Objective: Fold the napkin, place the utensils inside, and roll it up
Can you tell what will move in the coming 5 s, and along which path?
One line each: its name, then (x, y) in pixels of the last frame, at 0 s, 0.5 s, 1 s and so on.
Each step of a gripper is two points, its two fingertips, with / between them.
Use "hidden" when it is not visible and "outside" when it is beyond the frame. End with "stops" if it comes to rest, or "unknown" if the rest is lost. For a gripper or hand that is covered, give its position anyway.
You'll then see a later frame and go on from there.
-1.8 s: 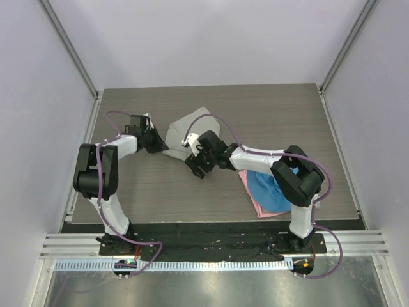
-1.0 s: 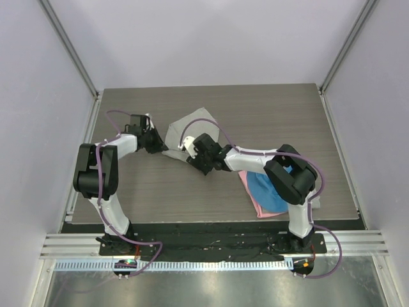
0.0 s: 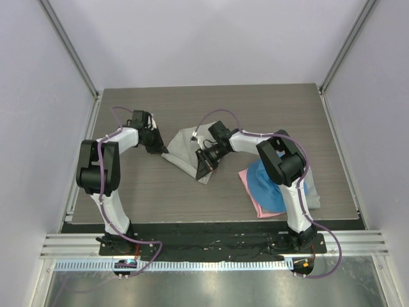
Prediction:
grey napkin: (195, 150) (195, 150) (197, 150) (198, 150) (199, 150) (198, 152) (196, 156) stops
robot's left gripper: (167, 152)/(167, 152) (167, 152)/(167, 152) (167, 152)/(167, 152) (168, 152)/(168, 152) (168, 152)/(168, 152) (165, 151)/(173, 147) (155, 162)/(167, 155) (161, 162)/(169, 157) (167, 164)/(168, 164) stops
robot's right gripper: (197, 179)/(197, 179) (195, 174)/(200, 171) (177, 168)/(183, 158) (178, 168)/(183, 159) (178, 167)/(182, 160) (179, 166)/(181, 162) (179, 174)/(181, 171) (180, 175)/(182, 172) (180, 174)/(183, 171) (182, 163)/(189, 157) (195, 190)/(201, 185)

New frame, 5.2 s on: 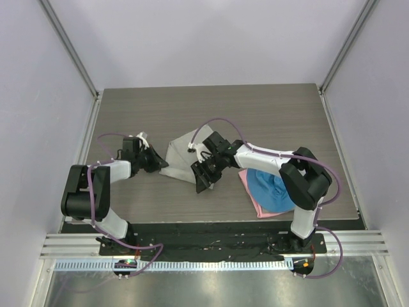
robot's left gripper: (167, 165)/(167, 165) (167, 165)/(167, 165) (167, 165)/(167, 165) (167, 166)/(167, 166) (167, 166)/(167, 166) (167, 166)/(167, 166) (159, 165)/(168, 159) (161, 172)/(169, 166) (168, 172)/(169, 171) stops
robot's right gripper: (198, 191)/(204, 186) (202, 185)/(208, 180) (203, 185)/(209, 181) (179, 179)/(185, 168) (178, 179)/(182, 168) (179, 177)/(183, 167) (180, 177)/(180, 174) (181, 183)/(181, 181) (181, 183)/(182, 181) (180, 179)/(187, 166) (179, 183)/(184, 168)

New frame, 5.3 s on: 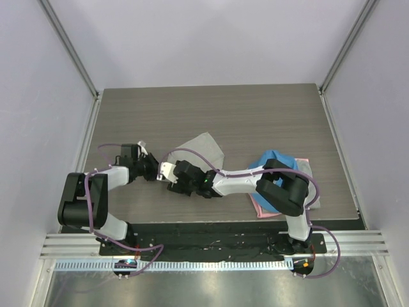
robot's left gripper: (168, 174)/(169, 173) (164, 172)/(172, 165) (153, 175)/(165, 166) (159, 174)/(168, 168) (165, 172)/(167, 170) (167, 169)/(167, 169) (167, 169)/(167, 169) (167, 169)/(167, 169) (167, 169)/(167, 169) (157, 165)/(168, 157) (160, 170)/(168, 165)
robot's right gripper: (182, 185)/(187, 171) (182, 179)/(184, 176) (181, 182)/(182, 181) (182, 184)/(183, 184) (183, 184)/(183, 184) (183, 174)/(188, 172) (181, 179)/(188, 166) (184, 182)/(188, 169) (186, 182)/(189, 174) (187, 180)/(188, 178) (186, 183)/(187, 182)

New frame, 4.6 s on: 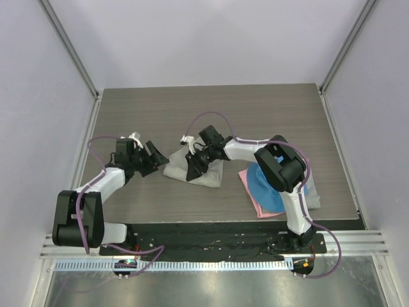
grey napkin: (196, 165) (196, 168) (196, 168) (196, 168) (196, 168) (195, 168) (193, 171) stops
robot's left gripper: (157, 168)/(168, 160) (164, 169)/(167, 166) (168, 169)/(168, 169) (168, 168)/(168, 168) (168, 168)/(168, 168) (167, 169)/(170, 165) (158, 166)/(167, 159) (162, 176)/(167, 171) (166, 176)/(166, 175) stops
robot's right gripper: (187, 180)/(188, 179) (186, 183)/(187, 182) (189, 176)/(194, 171) (182, 180)/(188, 166) (187, 184)/(191, 171) (186, 183)/(188, 177) (185, 186)/(186, 183) (184, 189)/(185, 188) (183, 186)/(187, 184) (181, 177)/(188, 164) (183, 188)/(187, 173)

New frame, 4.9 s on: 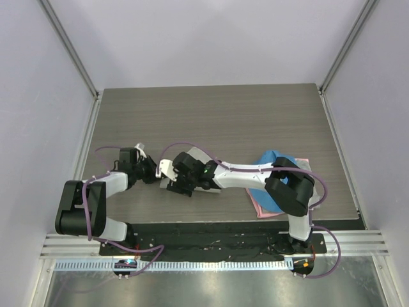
robot's left gripper: (167, 175)/(167, 175) (167, 175)/(167, 175) (157, 170)/(165, 163) (161, 177)/(167, 172) (167, 177)/(168, 176) (168, 176)/(168, 176) (168, 176)/(168, 176) (169, 175)/(169, 175) (161, 175)/(170, 168) (156, 175)/(165, 169) (162, 174)/(167, 170)
robot's right gripper: (181, 189)/(185, 174) (184, 188)/(186, 178) (183, 186)/(185, 182) (185, 190)/(186, 189) (185, 189)/(187, 188) (183, 175)/(191, 168) (181, 192)/(185, 174) (185, 189)/(189, 175) (184, 187)/(186, 181) (183, 185)/(185, 183) (183, 184)/(185, 183)

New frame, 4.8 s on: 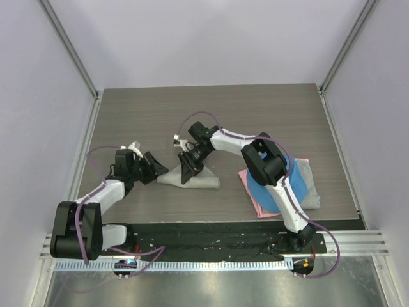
robot's left gripper: (159, 175)/(167, 170) (167, 174)/(168, 173) (169, 172)/(169, 171) (169, 171)/(169, 171) (165, 172)/(171, 166) (158, 170)/(168, 163) (165, 173)/(173, 168) (170, 171)/(171, 170) (170, 171)/(172, 170) (170, 171)/(172, 170) (163, 173)/(173, 166)
robot's right gripper: (183, 184)/(185, 183) (182, 178)/(188, 176) (180, 179)/(187, 164) (185, 185)/(189, 169) (186, 183)/(187, 178) (185, 185)/(187, 183) (186, 185)/(188, 184) (185, 182)/(190, 180) (180, 183)/(187, 167) (187, 186)/(192, 170) (188, 184)/(190, 178)

